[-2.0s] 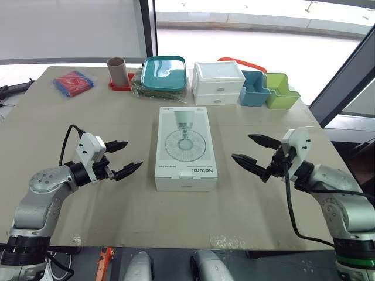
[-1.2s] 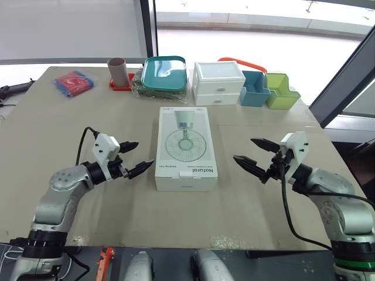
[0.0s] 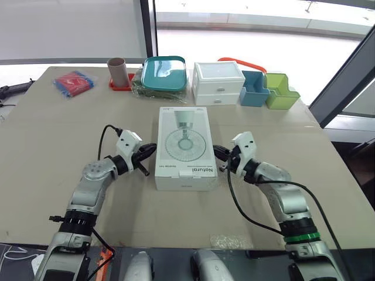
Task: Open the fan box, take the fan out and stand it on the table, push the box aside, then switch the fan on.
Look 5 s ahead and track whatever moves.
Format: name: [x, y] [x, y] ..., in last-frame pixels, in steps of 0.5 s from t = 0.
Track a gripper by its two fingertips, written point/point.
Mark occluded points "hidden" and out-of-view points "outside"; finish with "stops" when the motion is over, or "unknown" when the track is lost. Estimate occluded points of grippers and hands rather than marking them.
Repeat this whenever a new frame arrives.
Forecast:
white cardboard fan box: [186, 150] [185, 147] [185, 143] stops
left gripper: [157, 145]/[158, 146] [142, 134]/[150, 143] [128, 124]/[143, 140] [160, 126]/[166, 136] [170, 138]/[171, 139] [172, 138]/[173, 139] [169, 138]/[171, 140] stops
right gripper: [212, 146]/[211, 148] [234, 138]/[225, 144] [257, 130]/[238, 141] [255, 119]/[233, 133] [223, 128]/[206, 156] [195, 139]/[185, 170] [191, 138]/[181, 167] [190, 139]/[180, 168] [189, 139]/[180, 167] [193, 125]/[182, 154] [193, 125]/[182, 154]

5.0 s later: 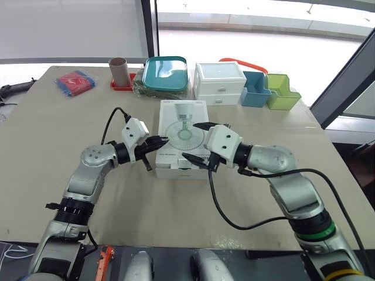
white cardboard fan box: [185, 140] [185, 140] [185, 140] [185, 140] [185, 140] [185, 145] [185, 147] stops
right gripper: [193, 125]/[182, 154] [203, 129]/[192, 157] [221, 134]/[210, 157] [227, 142]/[217, 160] [221, 152]/[215, 166] [217, 163]/[211, 176] [213, 177]/[208, 190] [209, 188]/[205, 201] [217, 186]/[212, 199] [214, 179]/[208, 192] [211, 177]/[207, 191]

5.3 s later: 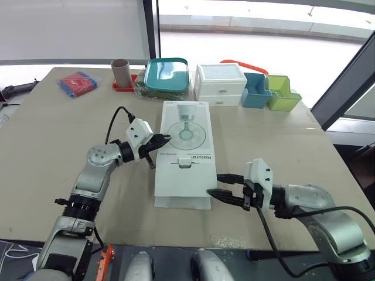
left gripper: [171, 135]/[172, 138] [168, 136]/[169, 138] [165, 136]/[166, 138] [162, 137]/[163, 139] [161, 137]/[162, 139] [154, 136]/[155, 138] [159, 139]/[160, 141] [171, 143]/[172, 145] [172, 141]/[173, 143] stops
right gripper: [211, 176]/[206, 191] [208, 172]/[204, 187] [205, 169]/[201, 184] [201, 163]/[197, 178] [196, 151]/[191, 164] [196, 145]/[189, 155] [197, 144]/[189, 153] [196, 144]/[189, 154] [197, 152]/[191, 165] [193, 166]/[191, 174] [193, 170]/[192, 172]

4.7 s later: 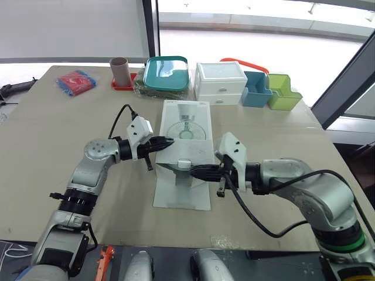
left gripper: [173, 139]/[175, 141] [173, 138]/[175, 140] [175, 138]/[177, 140] [176, 138]/[178, 140] [175, 137]/[176, 139] [174, 136]/[175, 139] [174, 136]/[175, 138] [174, 136]/[176, 139] [174, 136]/[175, 139] [173, 136]/[174, 139] [168, 131]/[170, 134]
right gripper: [190, 169]/[190, 172] [195, 170]/[194, 173] [207, 176]/[207, 179] [220, 178]/[219, 181] [214, 169]/[213, 171] [213, 166]/[212, 169] [211, 166]/[210, 168] [217, 168]/[216, 170] [211, 162]/[210, 164] [201, 153]/[201, 155] [198, 150]/[197, 152]

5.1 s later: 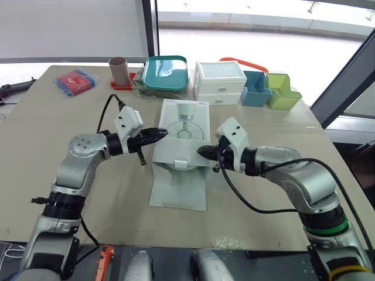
left gripper: [167, 129]/[169, 132] [171, 161]/[172, 164] [175, 168]/[175, 171] [159, 170]/[159, 173] [143, 169]/[143, 172] [138, 163]/[138, 167] [146, 154]/[146, 157] [149, 145]/[149, 148] [156, 142]/[156, 145] [158, 142]/[159, 145] [154, 148]/[155, 151]

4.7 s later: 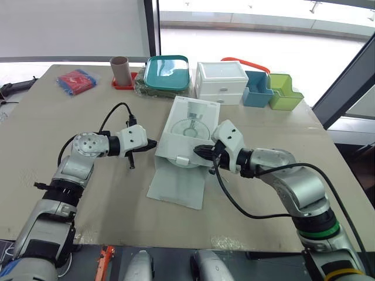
left gripper: [157, 142]/[157, 145] [152, 152]/[153, 155] [154, 164]/[155, 167] [172, 180]/[173, 183] [173, 179]/[181, 185] [171, 175]/[173, 175] [177, 170]/[180, 170] [180, 167]/[182, 167] [182, 165]/[184, 165] [183, 162]/[185, 162] [183, 159]/[185, 160]
right gripper: [194, 148]/[193, 150] [193, 149]/[192, 151] [187, 150]/[187, 152] [186, 149]/[185, 152] [187, 150]/[186, 153] [186, 149]/[186, 151] stops

